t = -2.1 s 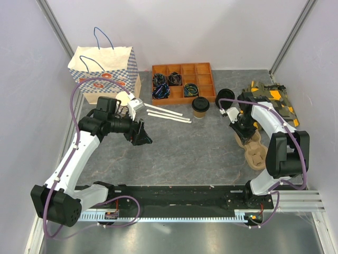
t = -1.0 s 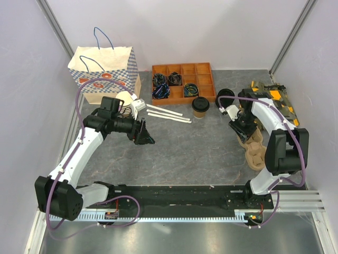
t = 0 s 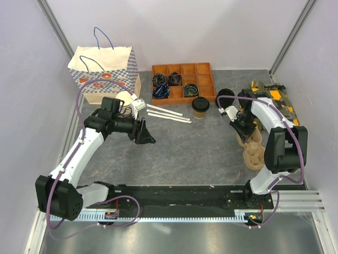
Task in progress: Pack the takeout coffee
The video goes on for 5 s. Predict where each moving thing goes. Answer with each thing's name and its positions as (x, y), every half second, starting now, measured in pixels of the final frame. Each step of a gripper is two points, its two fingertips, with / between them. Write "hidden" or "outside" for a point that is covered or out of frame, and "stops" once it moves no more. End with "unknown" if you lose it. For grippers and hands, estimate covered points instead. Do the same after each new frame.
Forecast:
brown pulp cup carrier: (251, 147) (239, 148) (235, 148) (231, 149) (228, 150) (228, 150) (228, 150) (227, 150) stops
brown pulp cup carrier: (251, 149) (239, 149) (234, 150) (231, 151) (227, 151) (227, 151) (227, 151) (227, 151) stops
robot's left gripper: (150, 135)/(155, 141) (167, 142)/(172, 145) (194, 149)/(202, 148) (206, 153)/(212, 150) (220, 161)/(226, 157) (220, 164)/(227, 159) (221, 165)/(228, 161) (221, 164)/(228, 159) (220, 159)/(225, 155) (221, 158)/(224, 155) (221, 156)/(221, 156)
robot's right gripper: (243, 142)/(243, 142) (231, 140)/(231, 140) (222, 142)/(222, 142) (220, 142)/(220, 142) (219, 142)/(219, 142) (219, 142)/(219, 142) (219, 142)/(219, 142) (219, 142)/(219, 142) (219, 141)/(219, 141) (219, 141)/(219, 141) (215, 142)/(221, 139)

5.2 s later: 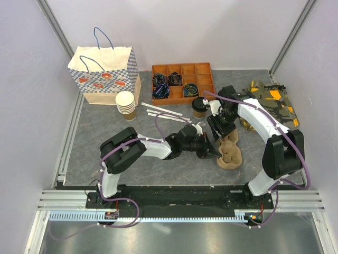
brown pulp cup carrier: (228, 147) (227, 146) (226, 145) (226, 144) (226, 142) (225, 140) (225, 139) (225, 138) (225, 138) stops
brown pulp cup carrier: (227, 148) (227, 147) (226, 146) (226, 145) (225, 144) (225, 142) stops
robot's left gripper: (221, 156)/(221, 156) (222, 154)/(222, 154) (221, 153)/(221, 153) (221, 152)/(221, 152) (219, 150)/(219, 150) (216, 149)/(219, 146) (214, 148)/(218, 144) (211, 144)/(211, 144) (216, 145)/(216, 145) (215, 146)/(215, 146) (214, 148)/(214, 148)
robot's right gripper: (215, 141)/(222, 137) (223, 140)/(227, 137) (225, 156)/(228, 151) (220, 158)/(223, 152) (219, 156)/(221, 151) (221, 153)/(221, 153) (221, 152)/(221, 152) (221, 152)/(221, 152) (221, 152)/(221, 152) (221, 151)/(221, 151) (221, 146)/(221, 146)

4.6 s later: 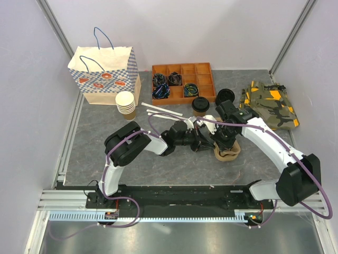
robot's left gripper: (215, 147)/(215, 147) (215, 147)/(215, 147) (216, 147)/(216, 147) (213, 143)/(215, 141) (216, 140)/(217, 138) (217, 141)/(218, 139) (215, 138)/(217, 135) (217, 135)/(219, 132) stops
robot's right gripper: (221, 150)/(221, 150) (221, 144)/(221, 144) (222, 141)/(222, 141) (223, 144)/(223, 144) stops

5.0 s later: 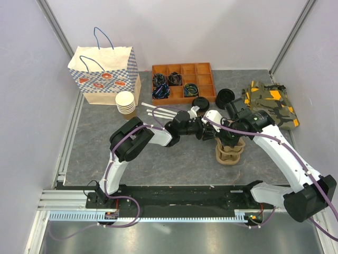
robot's left gripper: (219, 134)/(220, 132) (220, 133)/(221, 131) (214, 126)/(215, 124) (210, 132)/(212, 127) (218, 132)/(220, 127) (219, 133)/(221, 129) (219, 136)/(221, 131) (219, 135)/(221, 130) (218, 129)/(218, 129) (222, 125)/(222, 125) (219, 130)/(219, 130)
robot's right gripper: (222, 144)/(222, 144) (223, 146)/(223, 146) (224, 150)/(224, 150) (223, 150)/(223, 150) (223, 150)/(223, 150) (223, 149)/(223, 149) (223, 149)/(223, 149) (222, 149)/(222, 149) (222, 150)/(222, 150) (223, 149)/(223, 149) (224, 154)/(227, 146)

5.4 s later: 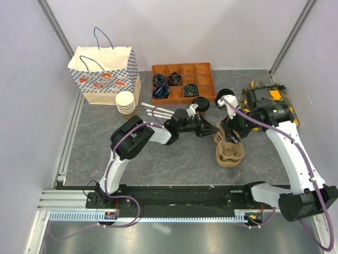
brown pulp cup carrier: (229, 140) (230, 139) (224, 129) (191, 129) (174, 131) (164, 121) (163, 120) (162, 120) (165, 135) (169, 152) (170, 154)
brown pulp cup carrier: (227, 146) (227, 146) (227, 146) (227, 146) (227, 146) (236, 150) (256, 160) (274, 163) (279, 165) stops
robot's left gripper: (220, 131)/(220, 131) (220, 129)/(220, 129) (213, 117)/(213, 117) (178, 117)/(178, 117) (163, 121)/(163, 121) (148, 112)/(148, 112) (148, 112)/(148, 112) (148, 113)/(148, 113) (154, 120)/(154, 120) (162, 136)/(162, 136) (162, 140)/(162, 140)
robot's right gripper: (226, 140)/(234, 130) (240, 129)/(247, 128) (245, 129)/(251, 127) (221, 139)/(226, 132) (210, 144)/(214, 134) (211, 145)/(213, 134) (239, 161)/(240, 148) (264, 160)/(264, 148) (244, 112)/(251, 98) (184, 123)/(187, 111) (178, 135)/(180, 125)

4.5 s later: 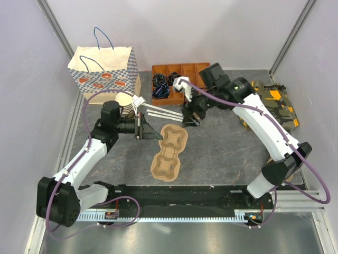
brown pulp cup carrier: (169, 153) (170, 154) (170, 154) (173, 152) (179, 150) stops
blue checkered paper bag: (106, 75) (106, 75) (106, 75) (106, 75) (106, 75) (106, 75) (107, 74) (108, 74) (107, 74) (105, 74) (95, 70)
robot's left gripper: (162, 137)/(162, 137) (162, 140)/(162, 140) (162, 139)/(162, 139) (153, 125)/(154, 125) (68, 60)/(75, 54) (56, 64)/(68, 60) (73, 72)/(86, 79) (83, 68)/(94, 79) (81, 67)/(92, 78) (83, 67)/(92, 77) (81, 77)/(81, 77)
robot's right gripper: (182, 125)/(185, 114) (179, 136)/(180, 126) (178, 133)/(179, 131) (180, 131)/(180, 130) (189, 129)/(189, 127) stops

